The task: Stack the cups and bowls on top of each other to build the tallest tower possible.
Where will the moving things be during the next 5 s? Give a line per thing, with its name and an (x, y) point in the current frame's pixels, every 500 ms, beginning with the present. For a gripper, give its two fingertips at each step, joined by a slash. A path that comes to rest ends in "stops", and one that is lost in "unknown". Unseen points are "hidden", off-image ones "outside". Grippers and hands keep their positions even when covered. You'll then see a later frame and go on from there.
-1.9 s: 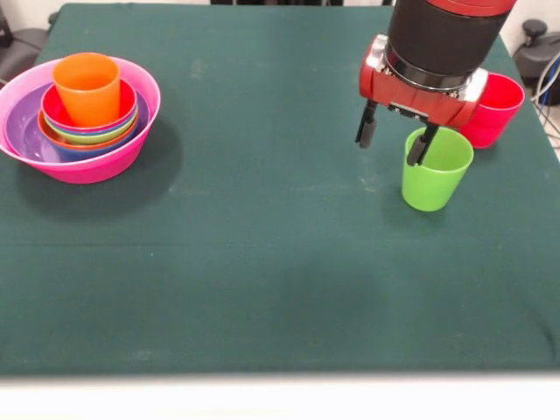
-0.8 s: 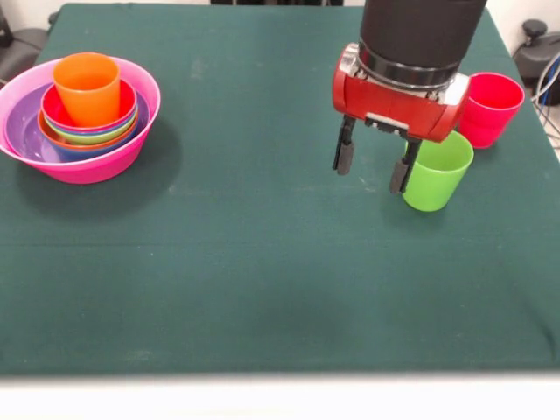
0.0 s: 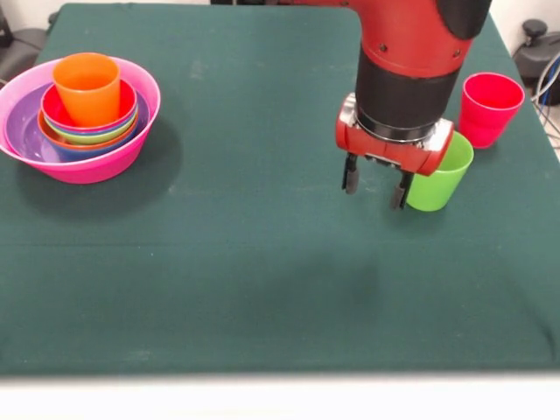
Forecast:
green plastic cup: (435, 168) (435, 168) (435, 168) (435, 168) (435, 168) (437, 165) (438, 158) (444, 182) (443, 185) (368, 136) (233, 97)
gripper: (392, 209)/(356, 196) (399, 196)/(366, 184) (421, 171)/(386, 160) (465, 144)/(426, 134) (464, 142)/(427, 133) (444, 137)/(411, 128) (432, 156)/(401, 147) (413, 191)/(409, 190) (411, 194)/(411, 194) (340, 142)/(340, 142) (200, 109)/(200, 109)

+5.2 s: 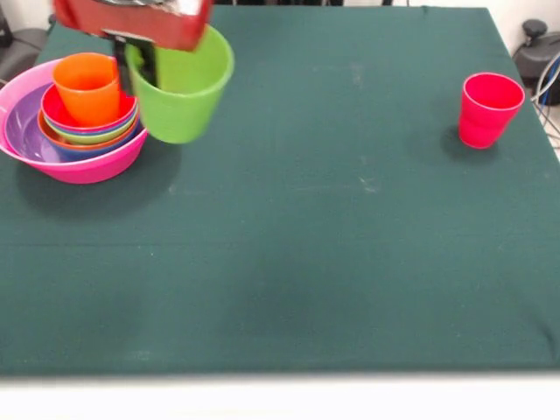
green plastic cup: (179, 82) (130, 31) (145, 2) (135, 1) (120, 7) (117, 15) (117, 25) (96, 20) (80, 21) (86, 33) (92, 56)
gripper: (148, 99)/(148, 99) (97, 47)/(97, 47) (110, 1)/(110, 1) outside (92, 4)/(92, 4) (99, 22)/(99, 22) (98, 39)/(98, 39) (72, 27)/(72, 27) (55, 27)/(55, 27) (65, 48)/(65, 48) (76, 52)/(72, 52)

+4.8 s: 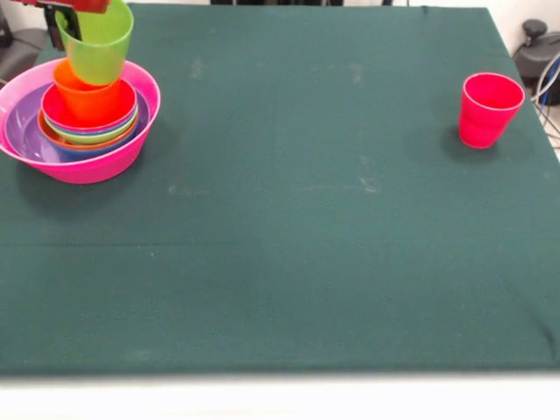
green plastic cup: (95, 39) (87, 82) stops
gripper: (73, 51)/(73, 51) (93, 55)/(56, 50) (93, 55)/(56, 50) (102, 47)/(64, 41) (207, 39)/(165, 37) (363, 83)/(320, 83) (446, 117)/(406, 114) (474, 109)/(438, 106) (472, 62)/(436, 58) (463, 64)/(428, 61) (466, 88)/(433, 86)

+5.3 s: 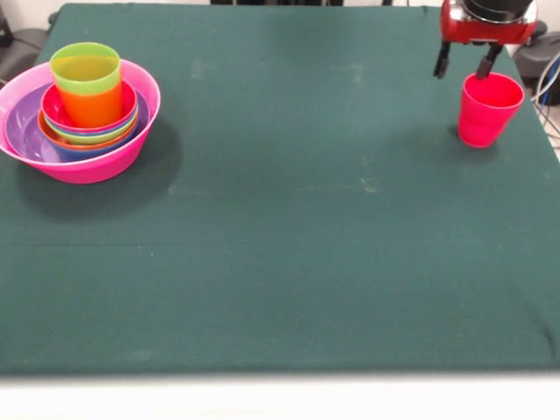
pink plastic cup: (488, 108) (484, 102) (479, 96) (475, 96) (461, 93) (360, 61) (178, 12) (114, 0) (109, 0) (44, 0) (29, 4)
gripper: (479, 80)/(448, 79) (495, 77)/(464, 76) (470, 110)/(441, 109) (454, 114)/(451, 114) (444, 111)/(444, 111) (342, 71)/(342, 71) (167, 17)/(167, 17) outside outside outside outside

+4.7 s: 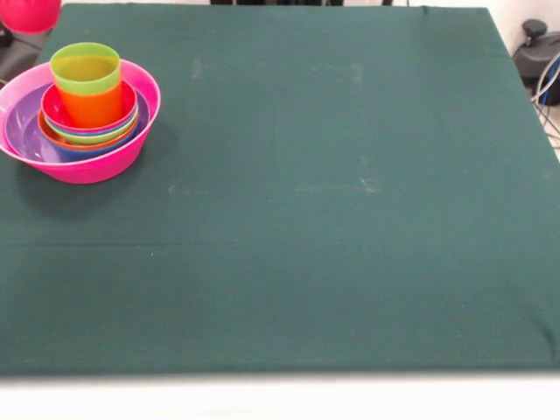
pink plastic cup: (25, 0) (32, 7) (51, 17) (60, 18) (78, 39) (150, 111) (271, 196) (318, 164) (309, 123) (293, 88) (260, 66)
gripper: outside (4, 11)/(4, 11) (28, 26)/(28, 26) (37, 28)/(37, 28) (45, 29)/(45, 29) (79, 36)/(36, 35) (83, 36)/(39, 35) (89, 43)/(44, 42) (176, 96)/(131, 98) (310, 134)/(268, 132) (380, 132)/(343, 124)

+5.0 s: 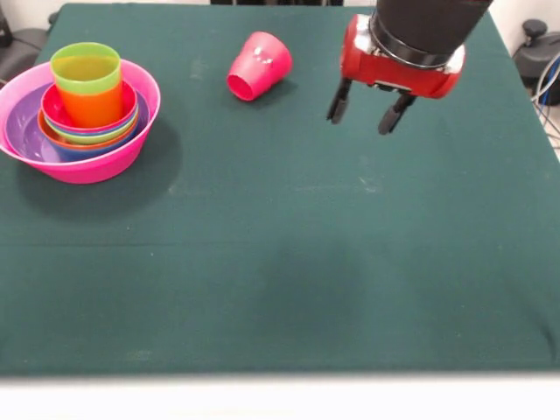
pink plastic cup: (260, 66) (223, 55) (185, 51) (150, 52) (121, 56) (96, 63) stops
gripper: (381, 133)/(344, 124) (335, 138)/(301, 129) (289, 138)/(256, 129) (235, 142)/(203, 131) (229, 149)/(197, 138) (231, 148)/(199, 137) (232, 147)/(200, 136) (233, 147)/(201, 136) (215, 148)/(185, 138) (197, 138)/(169, 128) (192, 124)/(164, 112)

